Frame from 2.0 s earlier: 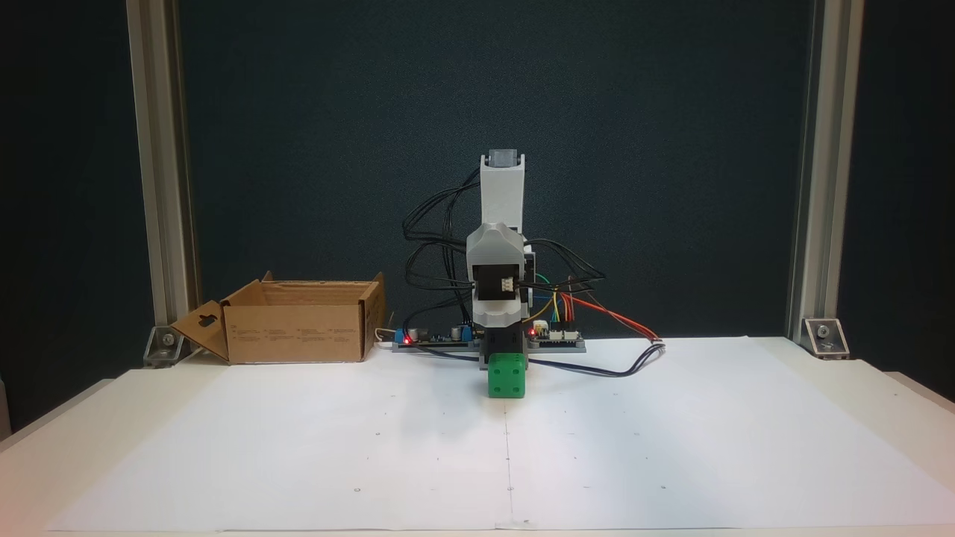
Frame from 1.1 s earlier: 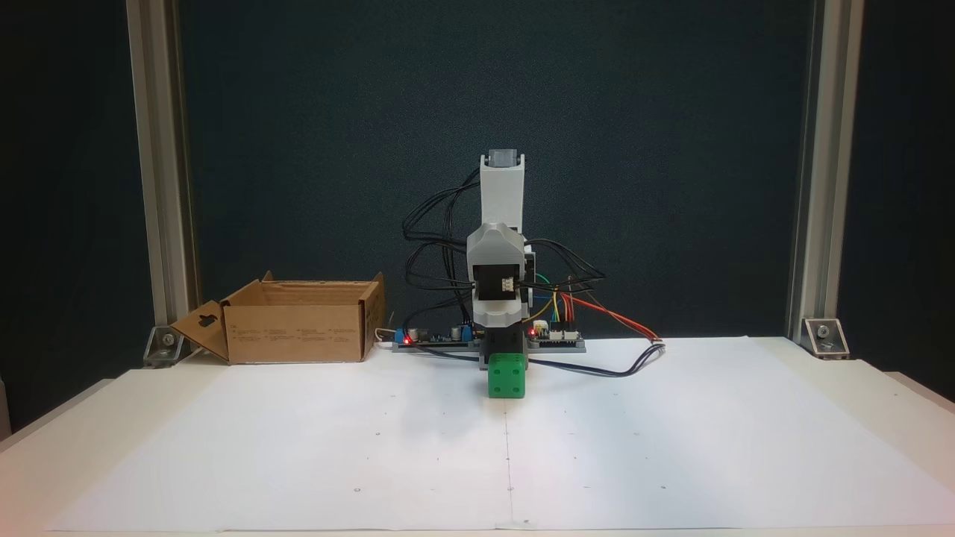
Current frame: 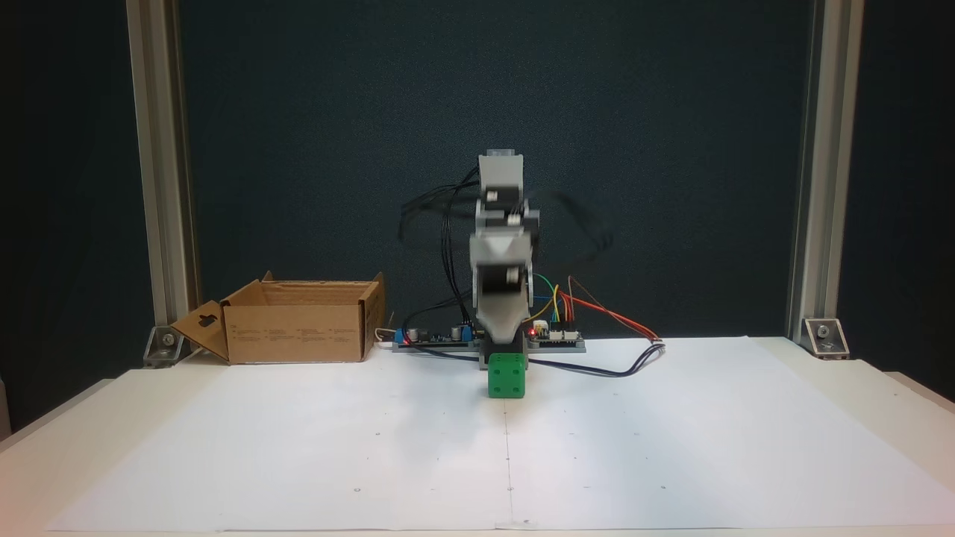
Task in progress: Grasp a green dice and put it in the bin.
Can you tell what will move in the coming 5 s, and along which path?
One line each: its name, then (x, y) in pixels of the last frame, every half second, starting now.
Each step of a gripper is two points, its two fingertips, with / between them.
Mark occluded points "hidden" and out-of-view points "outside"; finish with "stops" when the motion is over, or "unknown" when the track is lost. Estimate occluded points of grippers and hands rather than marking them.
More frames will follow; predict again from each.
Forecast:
grey robot gripper: (500, 246)/(501, 343) (504, 233)/(507, 289) (501, 288)/(504, 300) (504, 282)/(504, 283) (502, 297)/(503, 303) (501, 319)/(503, 324) (501, 344)/(503, 342) (503, 357)/(504, 353) (504, 370)/(506, 363) (504, 375)/(506, 368) (502, 387)/(503, 377)

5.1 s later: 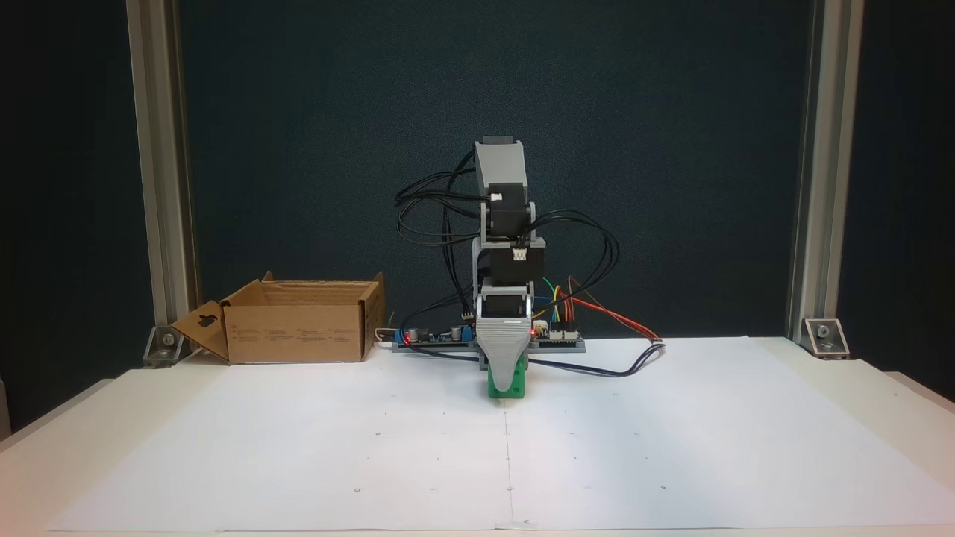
green dice: (506, 376) (506, 376) (506, 376) (506, 376) (508, 304) (487, 250) (396, 233) (319, 253) (315, 270) hidden hidden
grey robot gripper: (501, 389)/(503, 379) (498, 395)/(501, 383) (499, 397)/(501, 384) (500, 398)/(501, 385) (502, 324)/(505, 318) (475, 268)/(486, 265) (365, 246)/(409, 250) (291, 260)/(338, 266) (284, 284)/(332, 287) (264, 260)/(317, 278) (289, 215)/(336, 255)

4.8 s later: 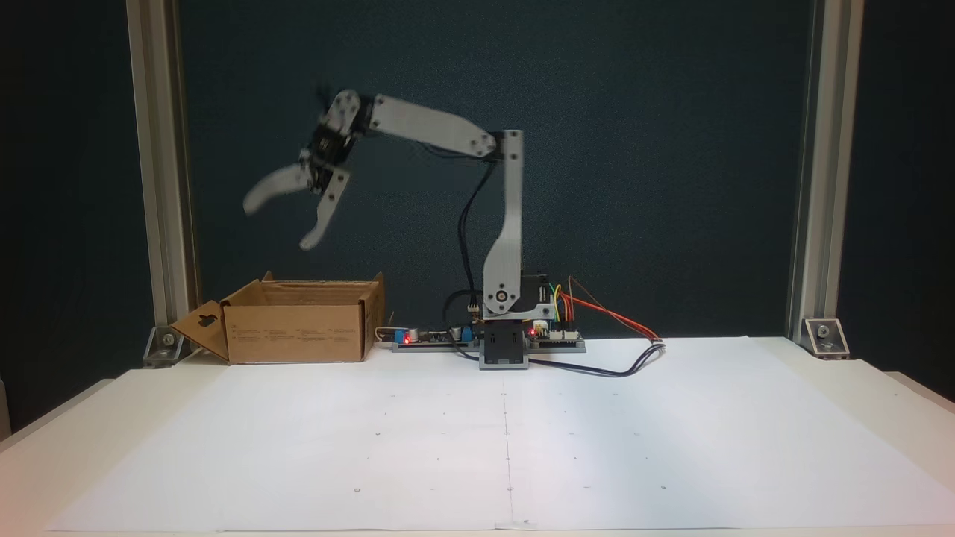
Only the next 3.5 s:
grey robot gripper: (248, 210)/(304, 246) (350, 223)/(385, 268) (452, 235)/(465, 291) (492, 255)/(497, 329) (494, 281)/(497, 363) (497, 248)/(499, 334) (497, 183)/(500, 273) (497, 183)/(500, 273)

